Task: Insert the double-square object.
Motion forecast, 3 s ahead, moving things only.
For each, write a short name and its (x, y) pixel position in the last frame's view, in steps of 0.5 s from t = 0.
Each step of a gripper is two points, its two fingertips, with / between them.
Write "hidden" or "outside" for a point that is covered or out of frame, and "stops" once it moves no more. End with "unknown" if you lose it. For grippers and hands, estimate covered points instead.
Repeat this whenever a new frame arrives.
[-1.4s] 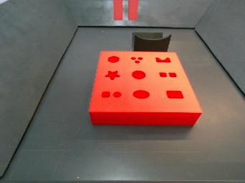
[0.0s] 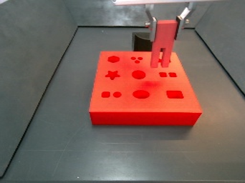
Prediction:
red double-square peg: (164, 43) (170, 45) (177, 52) (176, 53) (173, 55) (172, 58) (173, 61)
robot gripper: (152, 41)/(176, 39) (159, 43)/(182, 42) (167, 51)/(189, 50) (166, 51)/(188, 51) (164, 53)/(186, 52) (163, 55)/(184, 55) (164, 59)/(184, 59)

